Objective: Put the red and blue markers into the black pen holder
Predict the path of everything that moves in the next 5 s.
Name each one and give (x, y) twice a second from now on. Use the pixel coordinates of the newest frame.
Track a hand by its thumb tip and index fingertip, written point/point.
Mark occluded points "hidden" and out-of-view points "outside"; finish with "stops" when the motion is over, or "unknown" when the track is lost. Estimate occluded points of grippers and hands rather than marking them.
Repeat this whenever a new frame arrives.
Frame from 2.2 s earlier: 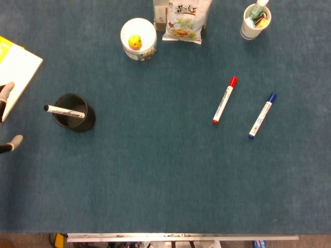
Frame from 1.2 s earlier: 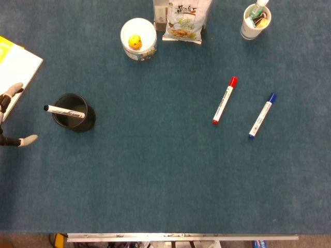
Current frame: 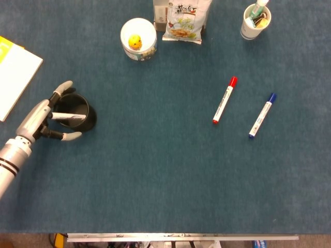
black pen holder: (74, 113) (76, 111) (78, 111) (81, 115) (79, 118) (73, 118) (70, 120) (68, 121) (67, 122) (68, 122) (77, 120)
black-capped marker: (67, 116) (68, 116) (69, 115) (72, 120) (70, 123) (64, 124) (60, 125) (58, 127) (57, 127) (58, 127) (67, 125)
red marker: (225, 100) (225, 100) (225, 100) (225, 100) (225, 100) (225, 100) (225, 100) (225, 100) (226, 100) (228, 97) (230, 90)
left robot hand: (81, 133)/(72, 82) (85, 125)/(79, 84) (87, 125)/(84, 88) (90, 132)/(90, 92) (88, 136)/(88, 94) (82, 136)/(82, 95) (79, 138)/(78, 96) (77, 139)/(76, 98) (76, 140)/(75, 98) (77, 139)/(77, 98) (86, 138)/(86, 97)
right robot hand: outside outside outside (305, 123)/(294, 95) (256, 121)/(241, 103) (229, 117)/(217, 106) (221, 117)/(208, 110) (218, 117)/(206, 110) (218, 116)/(207, 110) (217, 114)/(209, 107) (219, 106)/(214, 98)

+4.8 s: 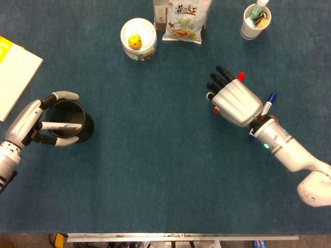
black pen holder: (69, 120) (91, 120) (115, 116) (131, 114) (140, 110) (145, 103) (144, 101) (136, 102) (124, 105) (124, 108) (126, 108)
black-capped marker: (60, 126) (82, 123) (107, 119) (123, 116) (132, 112) (137, 106) (135, 104) (128, 105) (116, 108) (117, 111) (119, 112)
red marker: (229, 93) (231, 83) (210, 82) (184, 85) (162, 93) (144, 104) (142, 104) (139, 107) (128, 111) (128, 113) (131, 114)
left robot hand: (79, 138)/(79, 97) (99, 137)/(102, 97) (122, 134)/(128, 94) (137, 132)/(145, 93) (146, 128)/(152, 88) (149, 122)/(154, 81) (147, 120)/(152, 78) (143, 120)/(149, 80) (131, 123)/(138, 84) (131, 126)/(138, 87) (133, 127)/(141, 88)
right robot hand: (218, 111)/(212, 102) (221, 98)/(219, 89) (202, 97)/(202, 88) (179, 99)/(178, 90) (159, 106)/(158, 96) (142, 115)/(141, 104) (139, 114)/(138, 104) (154, 116)/(138, 77) (216, 116)/(212, 102) (259, 133)/(254, 122) (266, 136)/(256, 126)

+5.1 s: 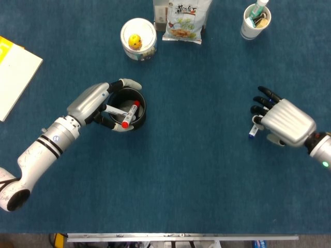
black pen holder: (127, 109) (127, 109) (125, 108) (123, 108) (122, 107) (123, 106) (129, 106) (142, 108) (148, 106) (145, 104) (135, 103)
black-capped marker: (119, 112) (119, 113) (118, 112) (116, 111) (114, 111) (115, 110) (122, 110) (135, 111) (140, 109) (137, 107) (127, 106)
red marker: (131, 114) (131, 115) (129, 114) (128, 113) (126, 112) (127, 112) (134, 112) (147, 114) (152, 111) (149, 109) (140, 110)
blue marker: (263, 116) (263, 116) (262, 115) (263, 115) (263, 115) (255, 106) (225, 92) (179, 89) (153, 94) (148, 97) (144, 101)
left robot hand: (133, 127)/(141, 88) (133, 128)/(141, 89) (132, 127)/(140, 88) (130, 126)/(138, 87) (129, 125)/(136, 86) (129, 125)/(137, 85) (136, 125)/(144, 86) (149, 127)/(157, 87) (154, 125)/(163, 85) (151, 122)/(160, 82) (141, 123)/(149, 83)
right robot hand: (267, 136)/(257, 126) (261, 132)/(250, 125) (257, 130)/(245, 125) (255, 129)/(244, 125) (254, 128)/(244, 123) (246, 119)/(240, 112) (219, 105)/(217, 96) (177, 101)/(174, 91) (154, 103)/(150, 92) (153, 102)/(143, 82) (185, 95)/(171, 54)

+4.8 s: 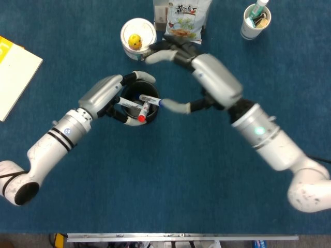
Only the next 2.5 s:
black pen holder: (140, 102) (131, 107) (140, 116) (142, 120) stops
black-capped marker: (132, 105) (123, 110) (134, 120) (138, 124) (135, 120) (134, 119)
red marker: (145, 109) (135, 114) (145, 122) (150, 122) (149, 126) (148, 127)
blue marker: (149, 100) (140, 106) (148, 114) (148, 116) (150, 120) (150, 120)
left robot hand: (146, 121)/(155, 81) (136, 126)/(143, 88) (146, 134)/(154, 96) (155, 133)/(159, 90) (141, 130)/(146, 81) (91, 111)/(90, 55)
right robot hand: (162, 102)/(146, 61) (226, 85)/(216, 43) (263, 82)/(258, 41) (274, 81)/(271, 40) (291, 81)/(288, 41) outside

